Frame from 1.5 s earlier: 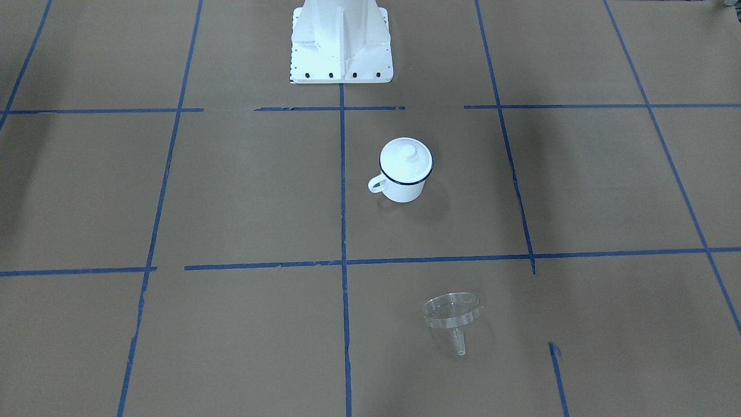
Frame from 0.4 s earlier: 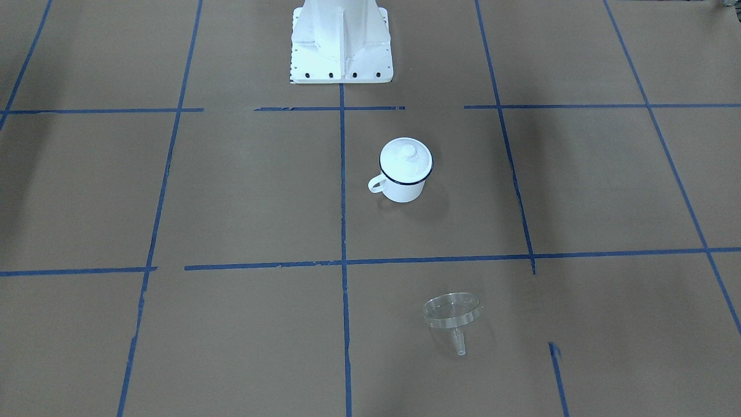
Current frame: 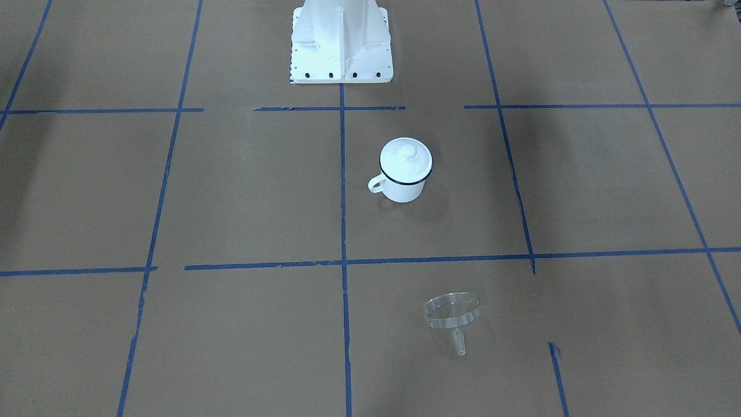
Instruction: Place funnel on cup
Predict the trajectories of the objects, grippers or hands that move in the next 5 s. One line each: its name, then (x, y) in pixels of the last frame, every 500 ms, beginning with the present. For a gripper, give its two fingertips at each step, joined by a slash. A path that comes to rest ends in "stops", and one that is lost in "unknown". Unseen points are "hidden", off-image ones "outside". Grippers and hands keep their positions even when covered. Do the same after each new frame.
white round lid: (406, 158) (406, 158) (406, 158) (406, 158) (406, 158) (406, 158) (406, 158) (407, 158) (411, 159) (436, 160) (461, 161)
robot's left gripper: outside (696, 153)/(652, 150) (557, 154)/(516, 156) (457, 145)/(416, 151) (435, 142)/(398, 150) (424, 144)/(391, 151) (418, 146)/(395, 152) (420, 150)/(397, 155) (415, 151)/(400, 154) (414, 148)/(398, 151) (446, 147)/(430, 151)

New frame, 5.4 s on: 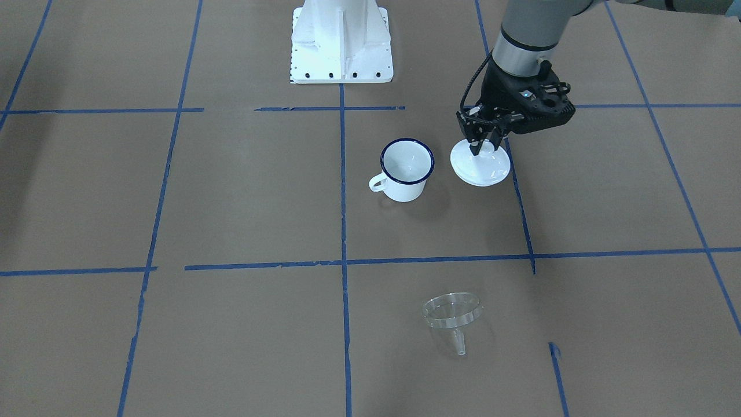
robot's left gripper: (493, 151)/(477, 155) (507, 171)/(493, 175) (488, 168)/(475, 172) (486, 162)/(470, 167) (510, 163)/(476, 174) (515, 195)/(486, 213) (484, 233)/(472, 263) (475, 291)/(485, 326) (462, 307)/(477, 343) (457, 306)/(472, 341) (466, 321)/(476, 343)

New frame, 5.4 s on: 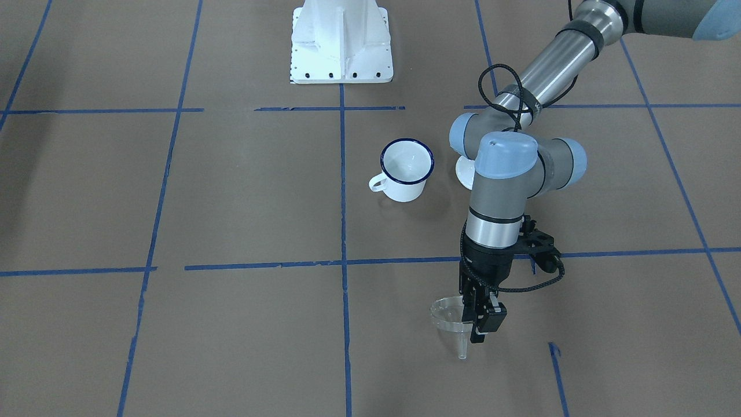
clear plastic funnel: (459, 322) (462, 327) (465, 322) (462, 290) (459, 258) (452, 208) (441, 147) (425, 139) (416, 143) (408, 147) (408, 150)
robot's left gripper: (469, 325)/(477, 343) (472, 326)/(480, 344) (475, 334)/(476, 338) (472, 332)/(472, 333) (462, 280)/(462, 281) (444, 198)/(444, 199) (424, 151)/(423, 152) (402, 152)/(401, 153) (390, 154)/(389, 155) (384, 156)/(382, 156) (386, 159)/(385, 160)

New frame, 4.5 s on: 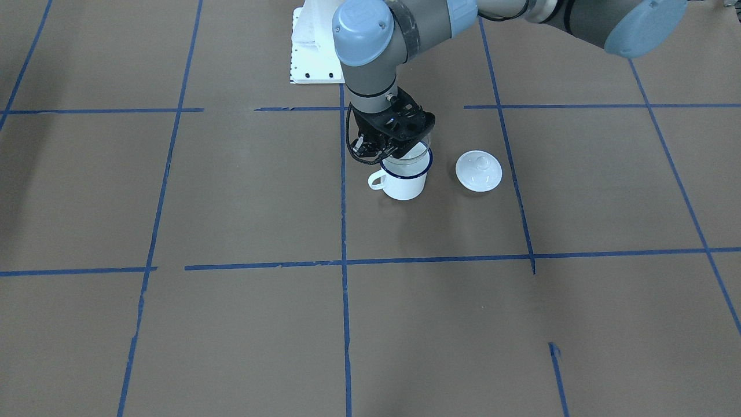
robot's left gripper: (384, 156)/(382, 157) (386, 159)/(385, 160) (388, 164)/(386, 165) (390, 165)/(385, 168) (406, 156)/(374, 176) (448, 154)/(405, 173) (554, 180)/(504, 190) outside/(690, 196) outside outside outside

